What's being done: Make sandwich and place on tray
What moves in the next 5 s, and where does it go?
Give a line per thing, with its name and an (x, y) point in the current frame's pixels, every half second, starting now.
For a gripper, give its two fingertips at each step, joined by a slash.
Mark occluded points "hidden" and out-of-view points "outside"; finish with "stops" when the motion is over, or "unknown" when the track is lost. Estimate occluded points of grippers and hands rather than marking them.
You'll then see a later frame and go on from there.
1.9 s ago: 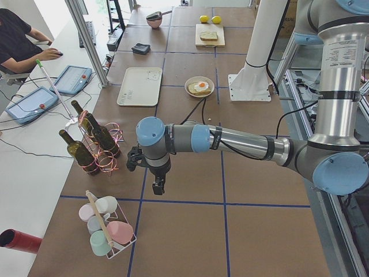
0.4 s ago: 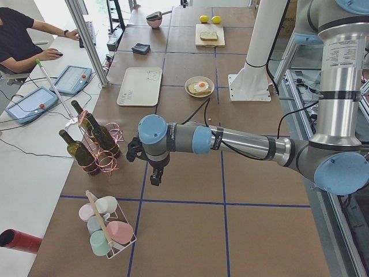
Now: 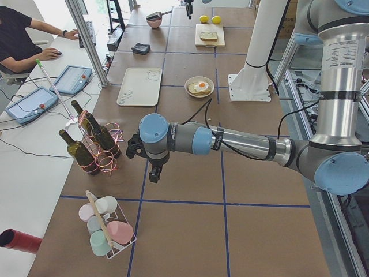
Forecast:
plain bread slice: (209, 36) (209, 36) (209, 36) (209, 36) (209, 36) (209, 36) (207, 37) (205, 38) (200, 44) (194, 54) (196, 64)
robot's right gripper: (192, 21)/(190, 18) (203, 30)/(202, 27) (208, 33)/(207, 30) (209, 34)/(209, 32) (210, 35)/(210, 33) (210, 34)/(210, 34) (210, 34)/(210, 34) (209, 32)/(209, 32) (199, 36)/(199, 36) (195, 51)/(195, 51) (199, 72)/(200, 72)

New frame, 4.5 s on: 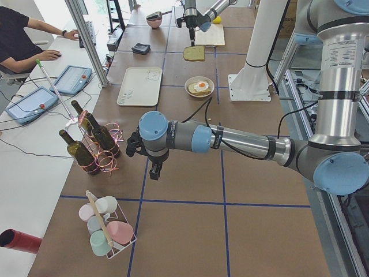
plain bread slice: (194, 54) (196, 64) (198, 73) (199, 82) (199, 82) (199, 83) hidden hidden hidden hidden hidden
robot's left gripper: (158, 175)/(164, 156) (157, 175)/(163, 155) (157, 175)/(163, 155) (157, 175)/(163, 155) (157, 175)/(163, 155) (157, 174)/(163, 154) (158, 169)/(164, 150) (166, 143)/(170, 126) (184, 109)/(186, 95) (201, 98)/(200, 89) (202, 98)/(201, 92)
robot's right gripper: (195, 49)/(195, 49) (199, 70)/(200, 70) (199, 75)/(199, 76) (199, 77)/(199, 77) (199, 77)/(199, 77) (199, 77)/(198, 78) (198, 76)/(198, 77) (191, 64)/(192, 65) (189, 50)/(191, 50) (190, 44)/(191, 43) (190, 43)/(191, 43)

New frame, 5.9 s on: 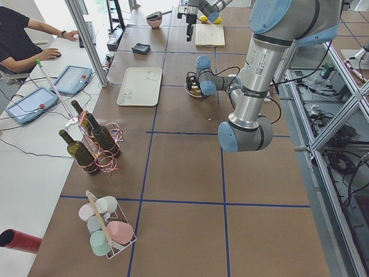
plain bread slice: (199, 83) (199, 81) (199, 79) (197, 76) (184, 71) (163, 73) (142, 75) (139, 78) stops
round cream plate: (199, 87) (199, 84) (199, 82) (198, 78) (186, 73) (166, 75) (146, 77) (143, 80) stops
bread slice with fried egg: (199, 88) (199, 85) (199, 83) (198, 80) (186, 74) (166, 76) (145, 78) (143, 81) stops
robot's left gripper: (203, 98)/(203, 95) (205, 99)/(204, 97) (205, 97)/(205, 96) (205, 88)/(205, 88) (197, 80)/(196, 80) (175, 77)/(175, 76) (159, 82)/(158, 82) (154, 87)/(154, 86) (155, 87)/(153, 85) (159, 84)/(157, 82) (175, 93)/(174, 90)
robot's right gripper: (190, 44)/(191, 43) (190, 44)/(191, 43) (190, 44)/(191, 43) (190, 43)/(192, 42) (190, 39)/(192, 38) (189, 36)/(192, 35) (189, 36)/(192, 35) (189, 36)/(192, 35) (189, 36)/(192, 35) (189, 35)/(191, 35) (185, 28)/(188, 27)

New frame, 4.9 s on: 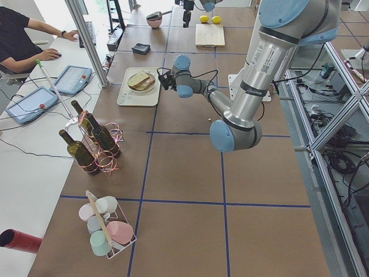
robot's left gripper: (172, 89)/(170, 86) (177, 115)/(177, 110) (168, 155)/(170, 150) (159, 182)/(162, 175) (164, 189)/(168, 174) (164, 190)/(170, 170) (170, 191)/(176, 171) (176, 192)/(180, 171) (179, 193)/(181, 173) (177, 194)/(181, 174) (179, 197)/(181, 176)
robot's right gripper: (186, 30)/(189, 30) (184, 20)/(184, 18) (187, 9)/(185, 5) (189, 4)/outside (190, 6)/(188, 1) (190, 6)/(188, 1) (190, 6)/(188, 2) (191, 7)/(189, 2) (192, 7)/(191, 2) stops

